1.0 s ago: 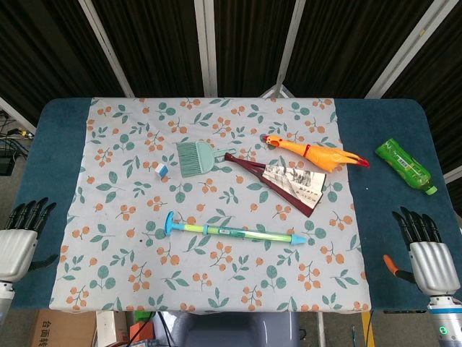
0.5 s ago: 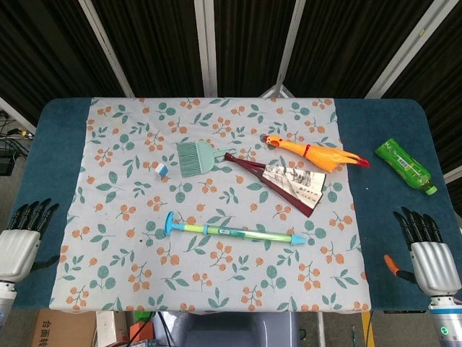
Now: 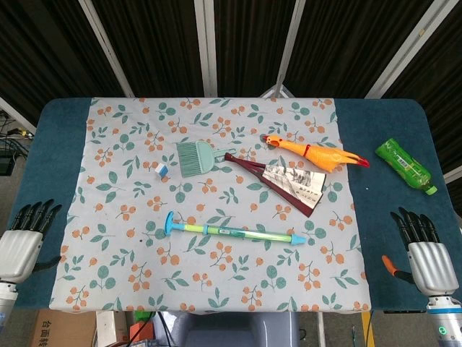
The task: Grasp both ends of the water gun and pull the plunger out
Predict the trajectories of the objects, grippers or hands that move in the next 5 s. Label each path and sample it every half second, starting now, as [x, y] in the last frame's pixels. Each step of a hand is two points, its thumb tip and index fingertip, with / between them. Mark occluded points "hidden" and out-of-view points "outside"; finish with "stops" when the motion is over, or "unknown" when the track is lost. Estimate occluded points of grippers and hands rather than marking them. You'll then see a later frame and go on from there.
left robot hand: [61, 257]/[61, 206] [96, 237]/[104, 200] [154, 224]/[162, 197] [185, 225]/[197, 207] [180, 228]/[190, 208] [177, 228]/[186, 210] [175, 228]/[183, 211] [171, 229]/[179, 210] [168, 231]/[175, 211] [172, 233]/[179, 213] [173, 235]/[179, 216]
right robot hand: [383, 257]/[391, 213] [381, 257]/[389, 213] [383, 258]/[391, 214] [382, 257]/[391, 213] [381, 257]/[390, 213] [380, 257]/[390, 213] [379, 258]/[389, 213] [368, 257]/[376, 212] [333, 253]/[338, 212] [303, 255]/[301, 220] [297, 263]/[289, 227]

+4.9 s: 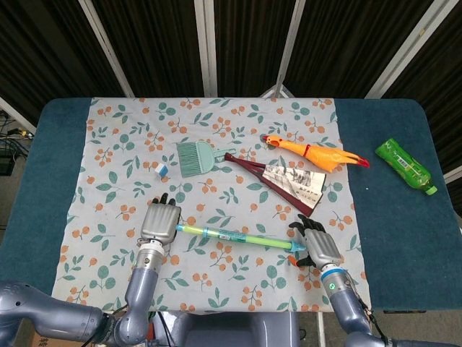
green and blue water gun: [230, 236] [230, 236] [228, 238] [229, 237] [231, 235] [233, 232] stops
left robot hand: [173, 235]/[179, 215] [173, 236]/[179, 217] [171, 236]/[178, 216] [171, 236]/[176, 217] [165, 236]/[169, 218] [158, 237]/[162, 220] [152, 236]/[155, 220] [142, 237]/[145, 222] [133, 238]/[135, 223] [127, 238]/[130, 223] [125, 240]/[129, 221]
right robot hand: [297, 263]/[290, 226] [294, 262]/[287, 233] [286, 257]/[287, 242] [294, 257]/[289, 240] [300, 252]/[297, 235] [307, 246]/[304, 229] [316, 239]/[315, 222] [325, 235]/[326, 220] [330, 236]/[331, 221] [335, 238]/[334, 221] [337, 241]/[337, 218]

